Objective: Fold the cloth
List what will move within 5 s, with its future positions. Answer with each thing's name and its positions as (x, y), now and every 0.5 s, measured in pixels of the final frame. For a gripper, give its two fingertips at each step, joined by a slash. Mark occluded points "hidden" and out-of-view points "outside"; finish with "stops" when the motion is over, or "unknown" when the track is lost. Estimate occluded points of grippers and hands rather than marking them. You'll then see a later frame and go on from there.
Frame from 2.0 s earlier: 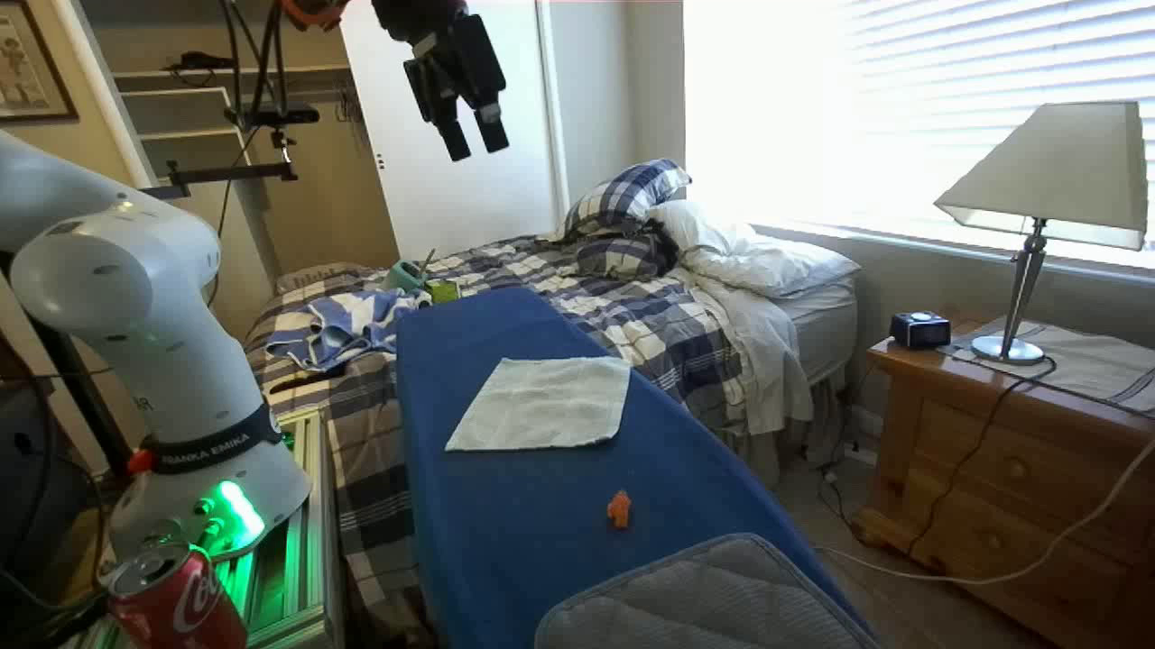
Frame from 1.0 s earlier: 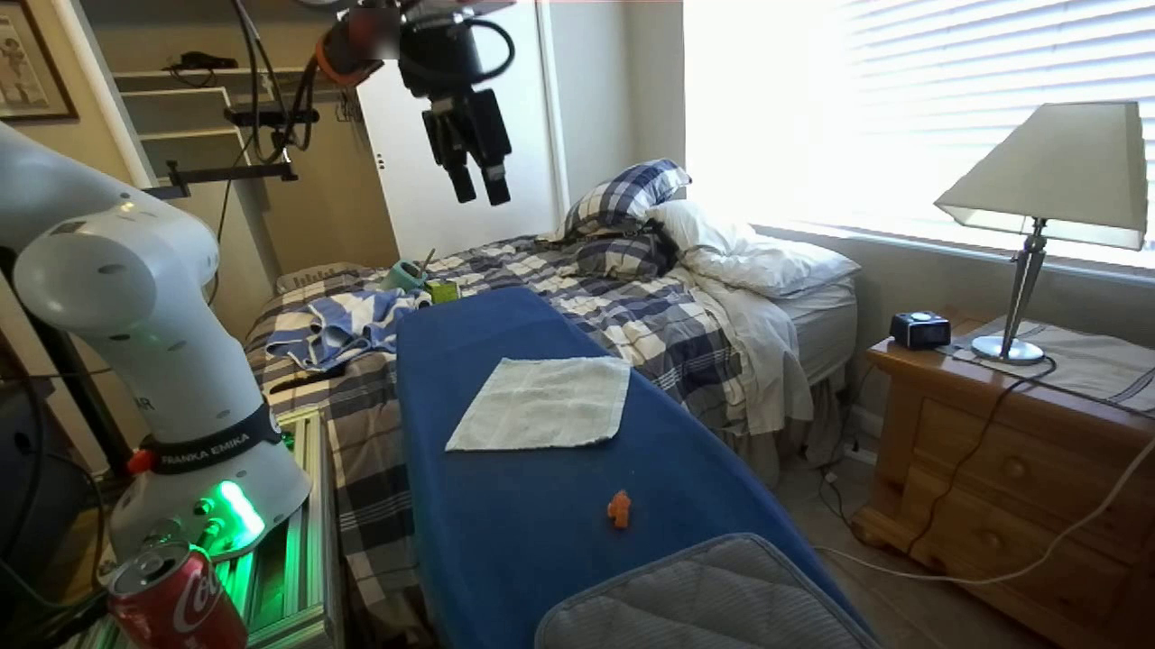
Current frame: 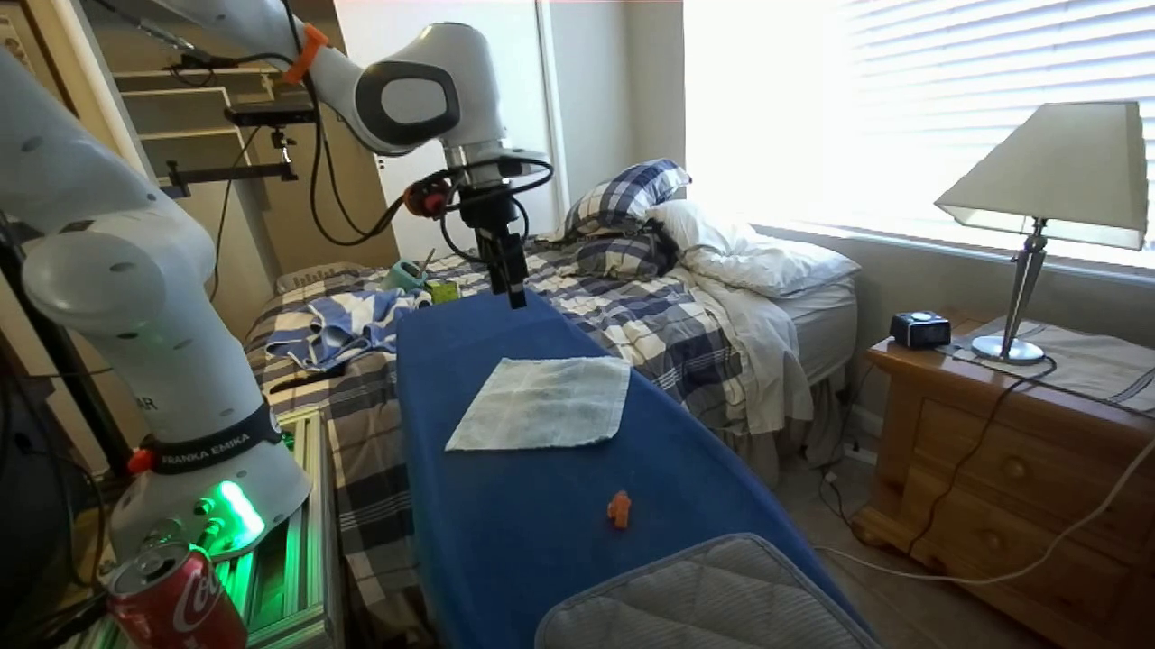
gripper: (519, 305)/(501, 293) (514, 329)/(499, 315) (515, 343)/(498, 329) (514, 357)/(496, 342) (512, 364)/(495, 348) (511, 368)/(499, 358) (512, 368)/(494, 353) (507, 374)/(497, 365) (504, 371)/(503, 369) (516, 363)/(515, 362) (524, 353)/(523, 353)

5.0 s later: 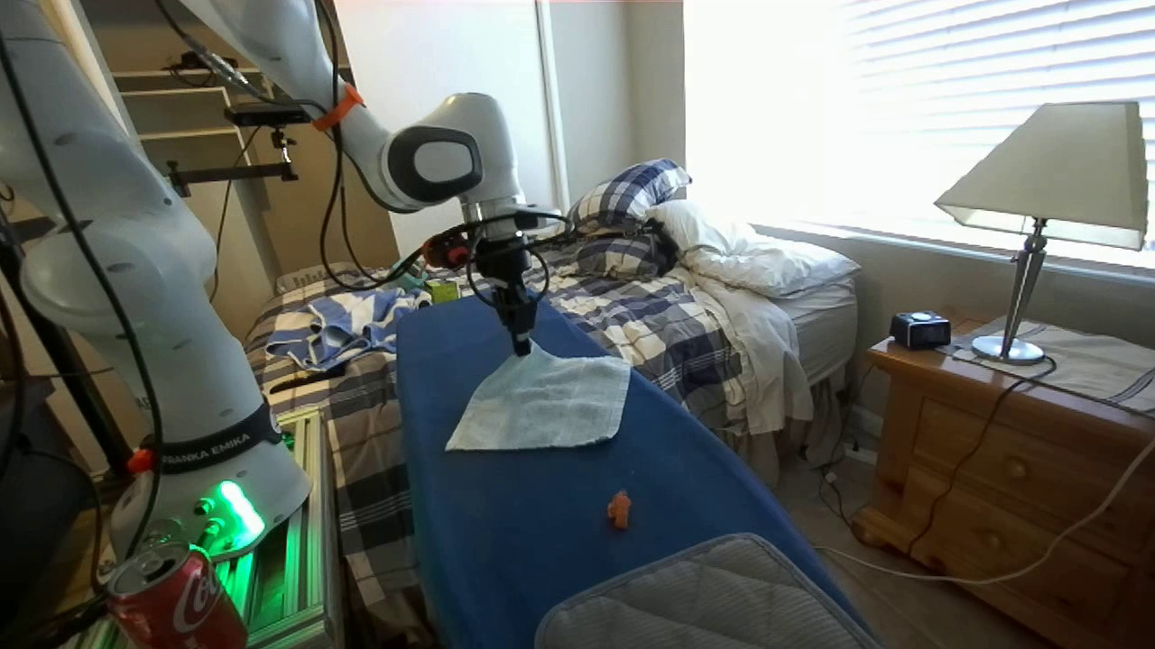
gripper: (524, 353)/(523, 353) (533, 362)/(532, 362) (537, 375)/(536, 375) (542, 386)/(541, 385) (567, 389)/(566, 389) (581, 405)/(580, 405) (593, 416)/(592, 415) (602, 424)/(601, 423) (609, 429)/(602, 424) (622, 427)/(596, 411) (636, 381)/(599, 367)

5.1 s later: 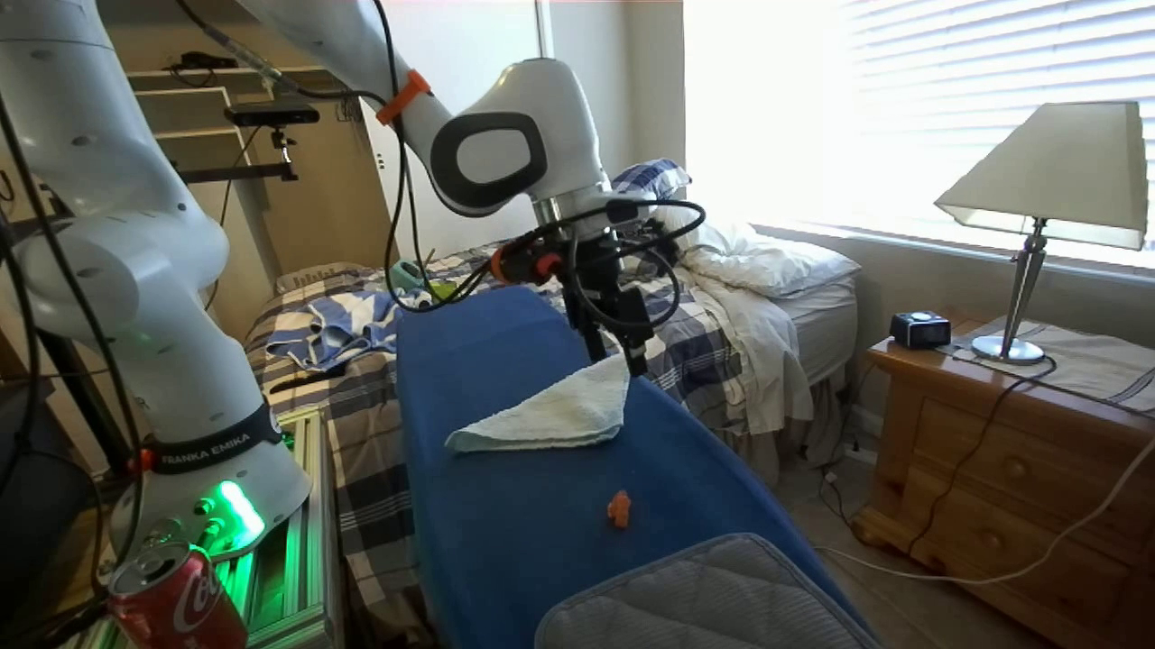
gripper: (637, 372)/(600, 359) (640, 332)/(605, 318) (646, 343)/(610, 327) (642, 356)/(616, 344) (635, 357)/(629, 354) (630, 354)/(628, 354) (622, 334)/(621, 333) (591, 331)/(590, 331) (558, 342)/(557, 342) (531, 351)/(530, 350) (509, 366)/(508, 365)

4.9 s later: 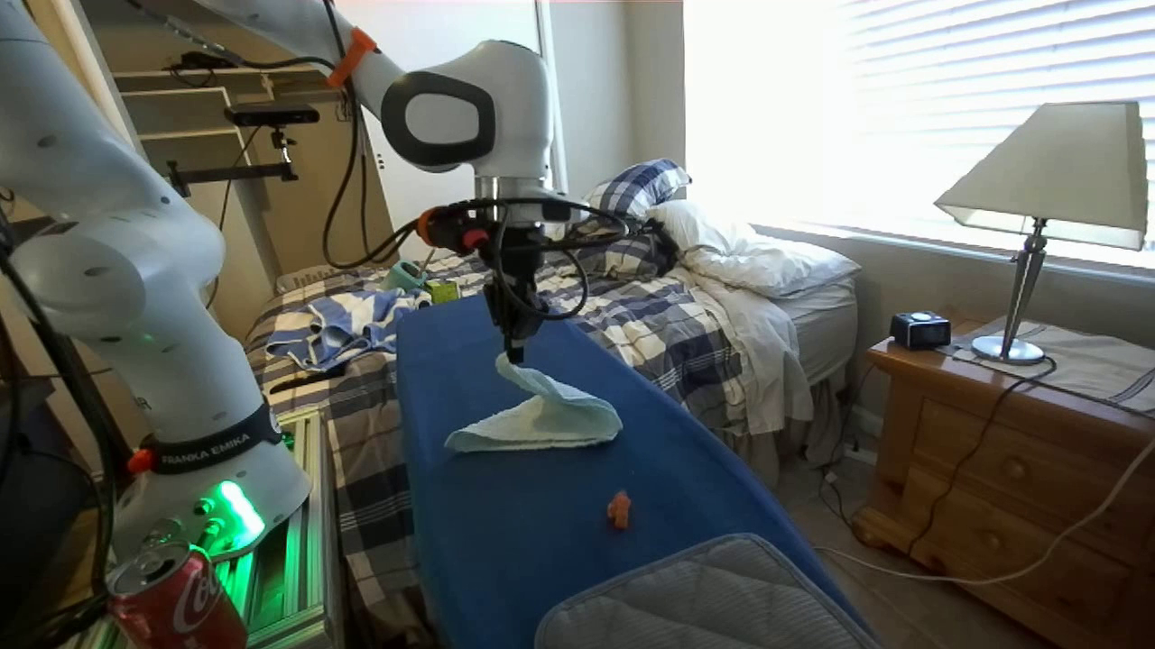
white cloth: (541, 413) (535, 415) (527, 418) (520, 425) stops
gripper: (515, 362)/(513, 362) (493, 373)/(493, 372) (473, 387)/(472, 387) (470, 396)/(464, 391) (483, 389)/(461, 372) (500, 318)/(468, 306) (515, 288)/(486, 281) (530, 328)/(493, 313) (538, 362)/(500, 341) (577, 404)/(533, 376) (597, 429)/(550, 397)

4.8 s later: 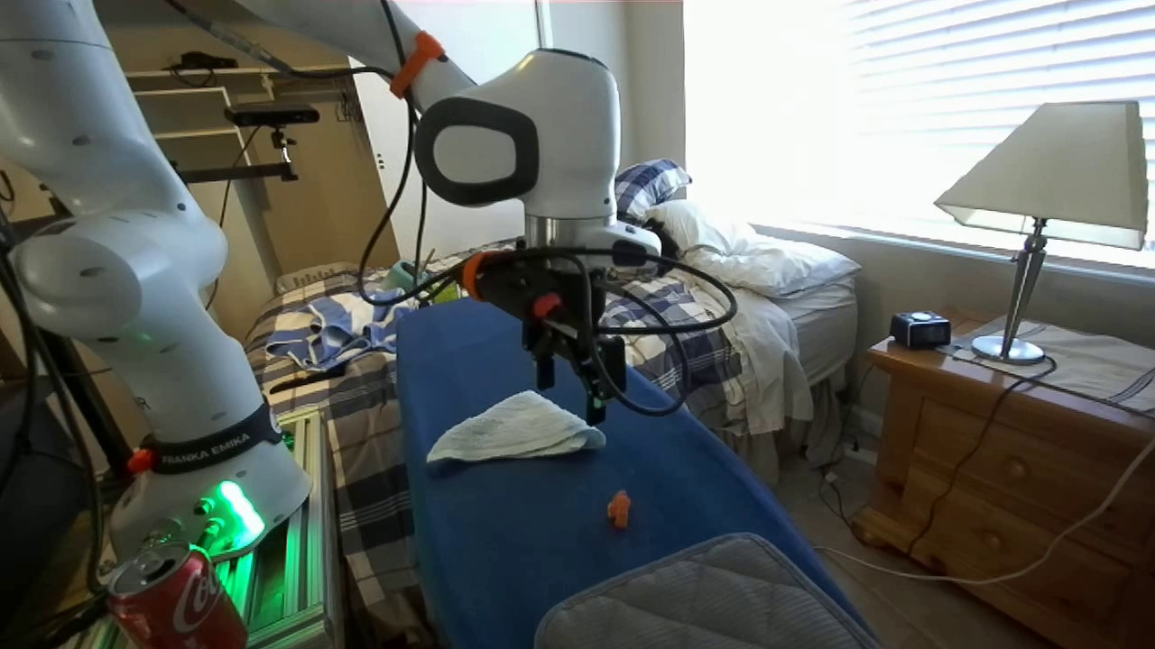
white cloth: (518, 429) (518, 429) (518, 429) (518, 429) (518, 429) (516, 426) (509, 425) (495, 427) (489, 428) stops
gripper: (592, 421)/(547, 390) (602, 438)/(554, 405) (609, 445)/(559, 414) (601, 443)/(578, 430) (592, 430)/(590, 429) (588, 410)/(585, 409) (550, 393)/(548, 392) (519, 394)/(517, 393) (495, 404)/(492, 403) (478, 416)/(475, 415) (468, 422)/(464, 421)

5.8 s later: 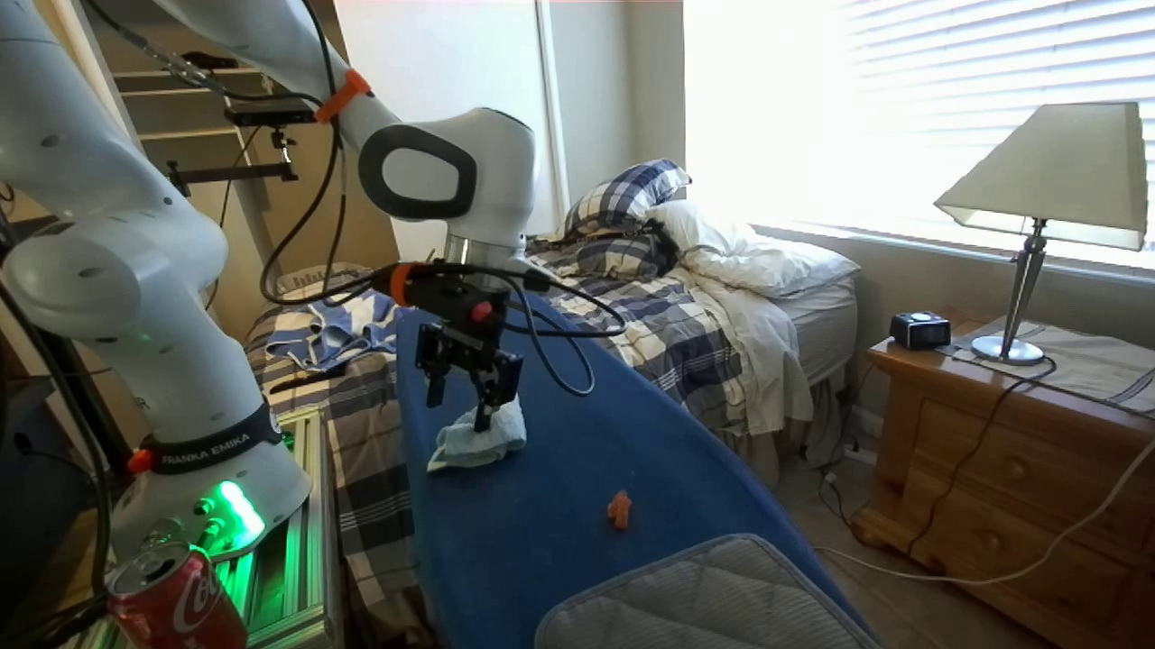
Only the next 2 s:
gripper: (480, 428)/(437, 407) (454, 425)/(408, 395) (453, 422)/(411, 392) (473, 388)/(430, 364) (499, 331)/(458, 316)

